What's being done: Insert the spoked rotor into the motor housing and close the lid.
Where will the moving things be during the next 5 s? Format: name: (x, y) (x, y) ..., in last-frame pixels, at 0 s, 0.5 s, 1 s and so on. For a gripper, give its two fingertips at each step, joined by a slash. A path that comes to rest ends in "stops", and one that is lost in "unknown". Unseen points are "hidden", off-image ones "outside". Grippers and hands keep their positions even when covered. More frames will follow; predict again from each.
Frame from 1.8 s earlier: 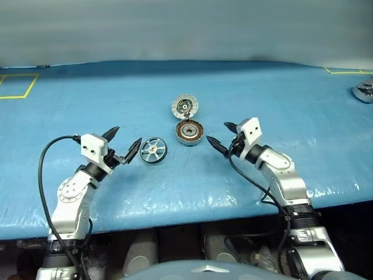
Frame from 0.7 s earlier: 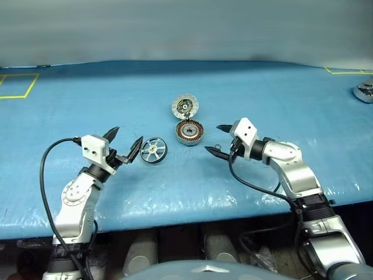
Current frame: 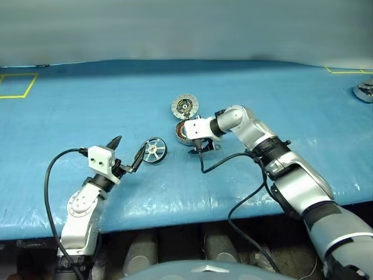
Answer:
motor housing with copper coils: (189, 132) (188, 132) (187, 132) (186, 140) (184, 148) (181, 157) (180, 162) stops
round silver lid: (185, 107) (183, 107) (182, 107) (182, 113) (182, 120) (177, 127) (174, 132) stops
small metal ring washer: (217, 147) (216, 147) (215, 147) hidden hidden hidden (216, 147) (216, 147) (218, 148) (208, 145) (189, 151)
left gripper: (121, 136)/(146, 145) (118, 135)/(144, 143) (116, 135)/(142, 143) (116, 132)/(141, 141) (116, 129)/(140, 139) (116, 130)/(141, 140) (118, 130)/(142, 141) (121, 129)/(145, 141) (122, 130)/(146, 141) (125, 134)/(148, 145) (128, 137)/(150, 149)
right gripper: (188, 152)/(190, 128) (189, 153)/(191, 128) (191, 153)/(192, 128) (187, 157)/(190, 135) (184, 163)/(188, 143) (178, 174)/(184, 151) (191, 160)/(200, 141) (209, 147)/(220, 137) (213, 150)/(220, 145) (205, 147)/(209, 142) (185, 153)/(190, 147)

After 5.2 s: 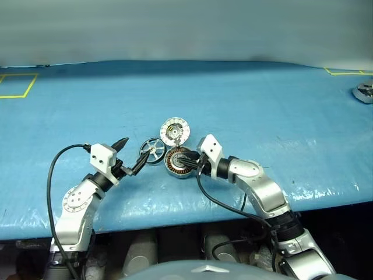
left gripper: (129, 138)/(151, 150) (126, 137)/(149, 149) (125, 137)/(148, 149) (125, 137)/(148, 149) (125, 137)/(147, 149) (124, 137)/(146, 149) (123, 138)/(145, 149) (123, 138)/(145, 150) (122, 138)/(145, 150) (121, 138)/(144, 150) (126, 136)/(142, 147)
right gripper: (177, 159)/(182, 152) (177, 161)/(182, 155) (176, 163)/(181, 156) (177, 163)/(182, 155) (176, 165)/(182, 153) (176, 159)/(178, 157) (175, 162)/(177, 159) (176, 160)/(177, 157) (177, 158)/(178, 156) (177, 156)/(179, 154) (175, 152)/(177, 149)

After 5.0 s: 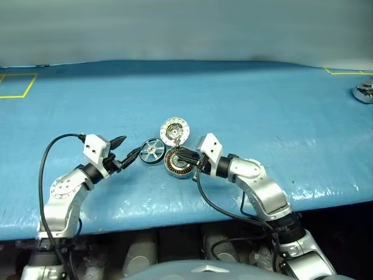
spoked rotor: (153, 150) (153, 150) (154, 150) (155, 150) (149, 152) (155, 148) (176, 151) (180, 154) (178, 156) (180, 156) (181, 160)
left gripper: (126, 136)/(142, 147) (139, 141)/(149, 152) (146, 143)/(154, 154) (151, 145)/(155, 156) (145, 148)/(149, 158) (149, 144)/(152, 154) (170, 146)/(170, 158) (175, 148)/(173, 160) (174, 150)/(171, 161) (175, 149)/(173, 162) (178, 145)/(174, 159)
right gripper: (175, 152)/(177, 149) (179, 152)/(180, 149) (180, 153)/(182, 151) (182, 156)/(183, 153) (192, 154)/(194, 152) (201, 156)/(202, 153) (204, 160)/(205, 157) (207, 160)/(209, 158) (209, 158)/(210, 156) stops

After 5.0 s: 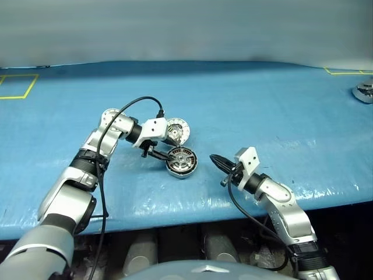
round silver lid: (175, 132) (175, 132) (175, 132) (173, 132) (173, 132) (173, 132) (170, 132) (167, 133) (155, 137) stops
left gripper: (178, 145)/(174, 159) (173, 139)/(174, 155) (160, 150)/(166, 163) (157, 155)/(164, 167) (155, 156)/(163, 167) (152, 160)/(161, 170) (152, 155)/(161, 166) (145, 157)/(155, 166) (145, 155)/(155, 164) (124, 143)/(137, 149) (119, 130)/(131, 132)
right gripper: (210, 156)/(212, 155) (203, 145)/(205, 143) (179, 166)/(181, 163) (177, 163)/(179, 160) (188, 146)/(191, 142) (199, 142)/(209, 132) (186, 128)/(195, 118) (177, 126)/(181, 123) (164, 128)/(167, 126) (186, 127)/(188, 125) (210, 137)/(212, 135)

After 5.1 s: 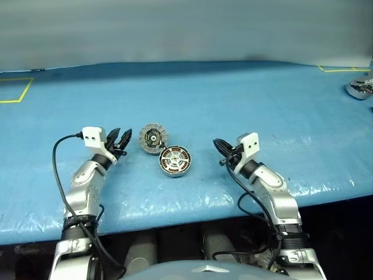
round silver lid: (154, 138) (154, 139) (154, 138) (155, 138) (156, 137) (163, 139) (169, 150) (175, 160) stops
left gripper: (120, 128)/(132, 129) (140, 127)/(149, 128) (131, 118)/(133, 117) (145, 124)/(147, 126) (149, 122)/(153, 123) (162, 124)/(166, 125) (171, 135)/(175, 137) (181, 146)/(185, 148) (170, 148)/(173, 150) (158, 152)/(160, 154) (149, 156)/(150, 158)
right gripper: (213, 141)/(216, 139) (214, 139)/(217, 137) (212, 140)/(214, 138) (211, 140)/(214, 138) (213, 140)/(215, 138) (211, 139)/(214, 137) (214, 138)/(216, 136) (216, 136)/(219, 135) (200, 146)/(206, 138) (179, 157)/(190, 141) (167, 167)/(178, 146)

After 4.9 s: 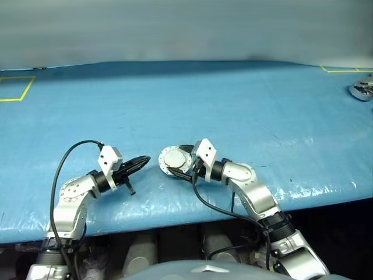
left gripper: (149, 156)/(150, 157) (149, 157)/(151, 159) (149, 159)/(151, 161) (149, 159)/(151, 161) (149, 159)/(150, 160) (150, 160)/(151, 161) (150, 160)/(152, 162) (151, 158)/(153, 160) (152, 156)/(153, 157) (155, 156)/(157, 158) (160, 157)/(162, 159)

